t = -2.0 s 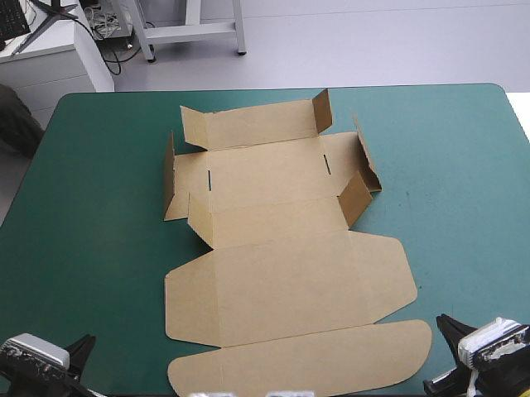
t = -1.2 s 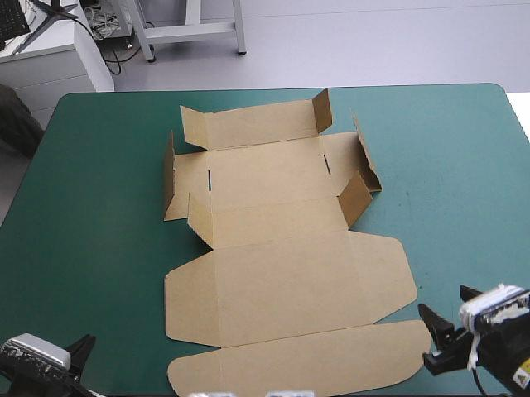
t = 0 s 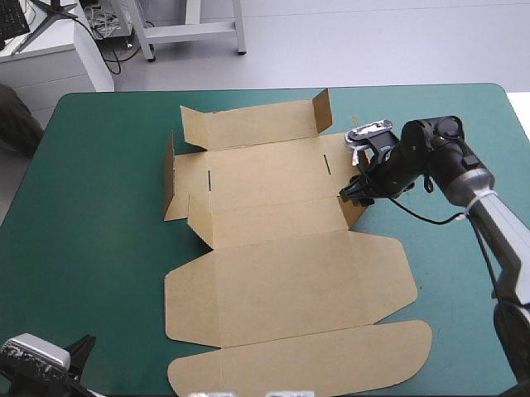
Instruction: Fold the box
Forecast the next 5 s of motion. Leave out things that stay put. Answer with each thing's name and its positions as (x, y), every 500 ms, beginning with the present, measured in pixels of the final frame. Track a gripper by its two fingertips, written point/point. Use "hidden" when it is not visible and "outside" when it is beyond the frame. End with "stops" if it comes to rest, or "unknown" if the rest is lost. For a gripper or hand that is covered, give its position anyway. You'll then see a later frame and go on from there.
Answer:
brown cardboard box: (287, 258) (287, 258) (291, 257) (307, 251) (326, 242) (300, 244) (277, 263) (274, 266) (278, 264) stops
right gripper: (350, 198)/(376, 179) (345, 208)/(370, 189) (349, 207)/(359, 199) (354, 195)/(359, 192) (361, 178)/(365, 175) (329, 168)/(333, 164) (297, 184)/(300, 180) (280, 188)/(281, 183) (277, 190)/(277, 182) (307, 187)/(317, 172) (349, 183)/(371, 158)

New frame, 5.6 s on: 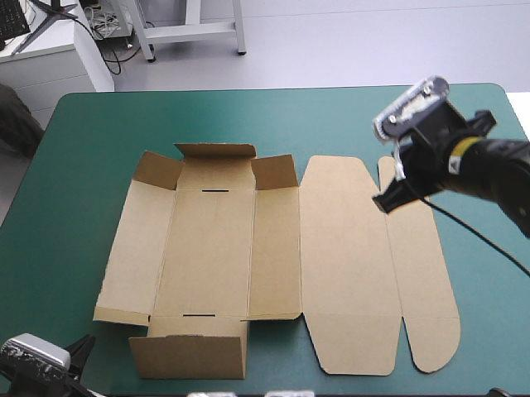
left gripper: (91, 337)/(118, 395) (91, 334)/(117, 395) (90, 331)/(116, 394) (93, 315)/(116, 374) (98, 291)/(115, 340) (103, 267)/(115, 306) (104, 248)/(113, 275) (110, 244)/(116, 258) (134, 264)/(139, 260) (150, 261)/(155, 256) (144, 253)/(148, 249)
right gripper: (401, 178)/(439, 141) (414, 235)/(438, 211) (427, 292)/(438, 282) (430, 318)/(435, 313) (425, 319)/(430, 314) (421, 320)/(426, 316) stops

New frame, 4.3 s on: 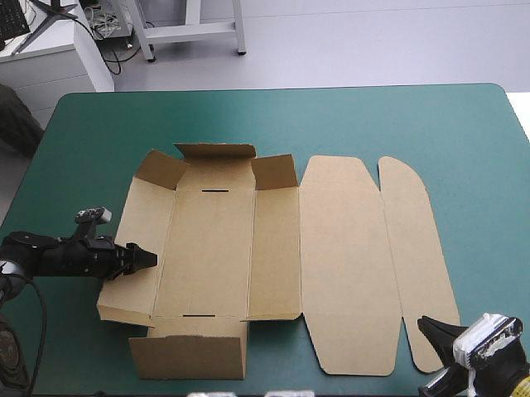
brown cardboard box: (279, 264) (277, 266) (270, 261) (271, 261) (271, 268) (274, 284) (271, 286) (264, 282) stops
left gripper: (152, 264)/(157, 259) (146, 255)/(150, 251) (147, 225)/(151, 223) (164, 178)/(168, 182) (199, 164)/(201, 168) (226, 175)/(226, 180) (235, 178)/(234, 183) (238, 171)/(238, 178) (237, 168)/(237, 175) stops
right gripper: (418, 322)/(423, 317) (418, 322)/(423, 317) (418, 322)/(423, 317) (418, 322)/(423, 317) (418, 322)/(423, 317) (418, 322)/(423, 317) (418, 322)/(423, 317) (418, 321)/(423, 316) (418, 315)/(427, 309) (416, 279)/(445, 269) (408, 199)/(440, 190)

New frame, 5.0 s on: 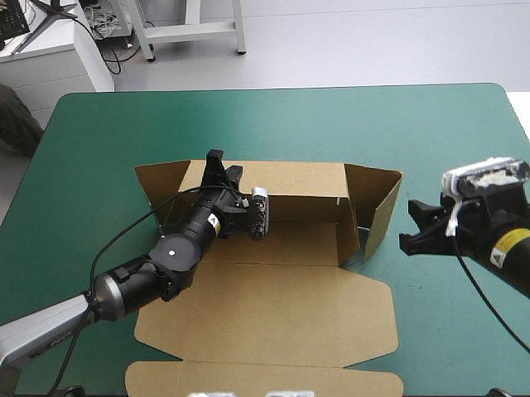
right gripper: (410, 203)/(443, 194) (374, 146)/(395, 136) (360, 144)/(375, 136) (357, 162)/(368, 156) (357, 176)/(365, 171) (361, 202)/(366, 197) (350, 221)/(354, 216) (330, 218)/(338, 212) (320, 213)/(337, 205) (317, 212)/(341, 203) (323, 206)/(333, 203)

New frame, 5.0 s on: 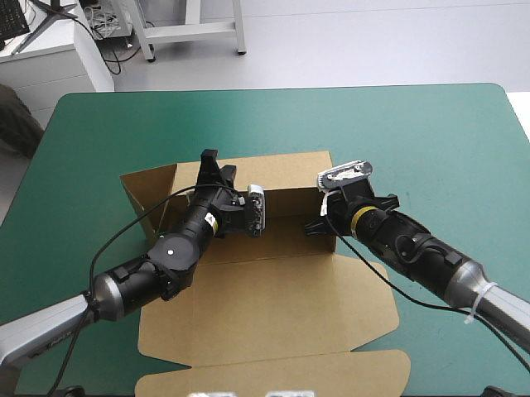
brown cardboard box: (254, 280) (253, 279) (263, 271) (274, 269) (293, 269) (310, 270) (316, 264) (316, 270) stops
left gripper: (229, 166)/(229, 174) (235, 164)/(234, 187) (243, 176)/(241, 218) (236, 168)/(234, 219) (177, 115)/(200, 199) (94, 124)/(151, 175) (132, 191)/(137, 199) (114, 243)/(136, 287) (92, 276)/(122, 332) (89, 280)/(120, 335) (89, 280)/(120, 335)
right gripper: (324, 205)/(332, 203) (321, 201)/(327, 198) (325, 193)/(331, 191) (338, 191)/(344, 189) (350, 185)/(356, 183) (373, 171)/(379, 170) (359, 162)/(366, 161) (354, 170)/(361, 169) (351, 173)/(363, 169) (351, 177)/(370, 171) (361, 180)/(377, 174)

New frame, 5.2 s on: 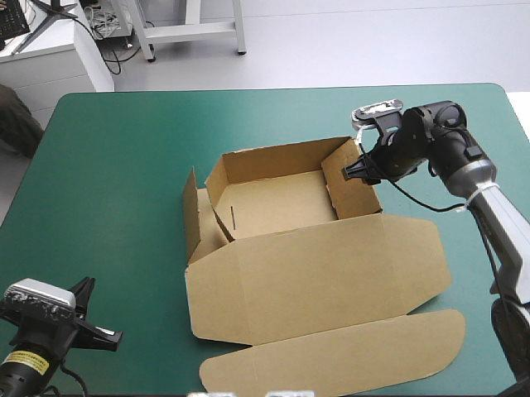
brown cardboard box: (316, 270) (316, 270) (315, 270) (333, 256) (329, 217) (334, 208) (339, 203) (344, 199) (340, 200) (341, 203) (343, 206)
left gripper: (89, 280)/(120, 335) (89, 280)/(120, 335) (89, 280)/(120, 335) (89, 280)/(120, 335) (90, 280)/(120, 335) (95, 274)/(121, 326) (110, 247)/(127, 294) (125, 220)/(134, 261) (153, 181)/(156, 193) (180, 163)/(183, 169) (208, 149)/(210, 155)
right gripper: (365, 181)/(380, 175) (361, 186)/(373, 181) (357, 191)/(365, 188) (372, 175)/(378, 172) (384, 140)/(390, 138) (393, 135)/(400, 132) (401, 131)/(408, 129) (409, 127)/(416, 125) (406, 128)/(413, 126) (403, 130)/(410, 128) (400, 133)/(407, 130)

